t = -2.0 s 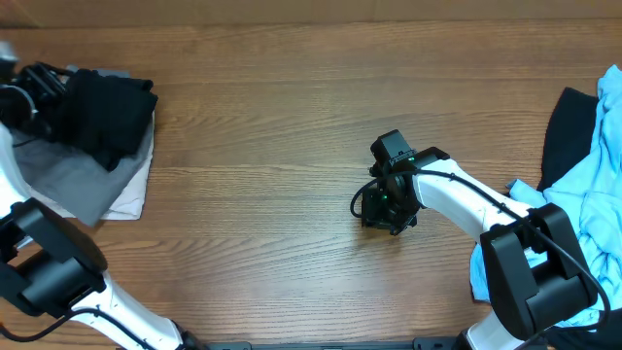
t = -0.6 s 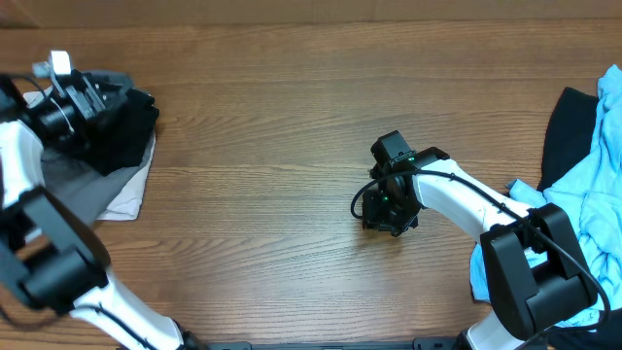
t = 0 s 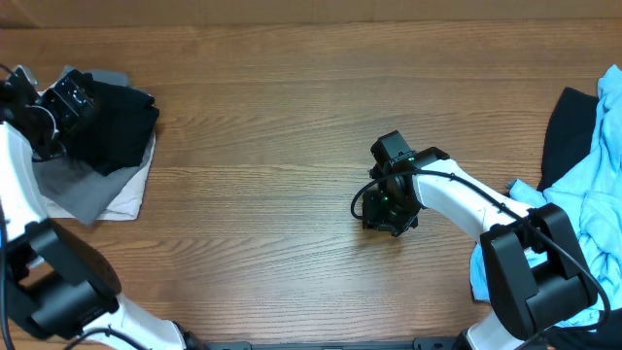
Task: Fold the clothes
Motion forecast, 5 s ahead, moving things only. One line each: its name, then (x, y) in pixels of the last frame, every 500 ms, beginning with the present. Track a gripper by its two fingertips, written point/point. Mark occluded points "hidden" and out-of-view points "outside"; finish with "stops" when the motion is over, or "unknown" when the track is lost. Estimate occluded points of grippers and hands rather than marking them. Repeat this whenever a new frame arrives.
folded black garment: (101, 122) (100, 114) (106, 110) stops
robot's left gripper: (67, 135)/(98, 101) (108, 119)/(129, 92) (107, 108)/(125, 83) (115, 89)/(139, 67) (141, 97)/(163, 76) (124, 77)/(161, 58) (185, 167)/(236, 162) (148, 195)/(208, 191) (125, 268)/(190, 263) (130, 279)/(194, 274) (130, 279)/(194, 274)
robot's right gripper: (365, 228)/(379, 229) (366, 229)/(380, 230) (366, 230)/(380, 231) (366, 229)/(380, 230) (367, 232)/(381, 233) (359, 196)/(397, 202) (414, 148)/(456, 165) (438, 166)/(486, 177) (474, 216)/(529, 222) (465, 241)/(518, 250) (452, 221)/(501, 228)

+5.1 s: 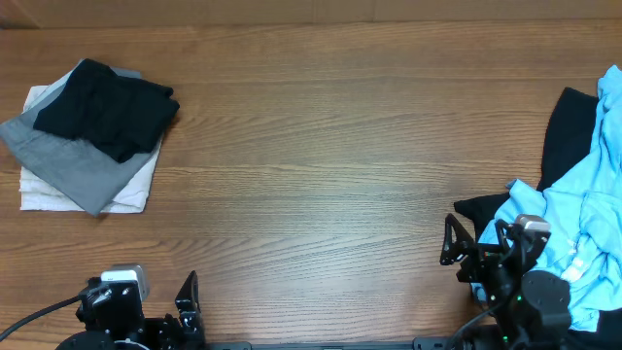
robot's left gripper: (130, 279)/(194, 274) (130, 279)/(194, 274) (130, 279)/(194, 274) (130, 279)/(194, 274) (130, 279)/(194, 274) (130, 279)/(194, 274) (124, 261)/(189, 256) (160, 210)/(215, 210) (175, 204)/(227, 208) stops
robot's right gripper: (448, 218)/(496, 222) (437, 205)/(492, 195) (438, 199)/(495, 187) (436, 202)/(489, 194) stops

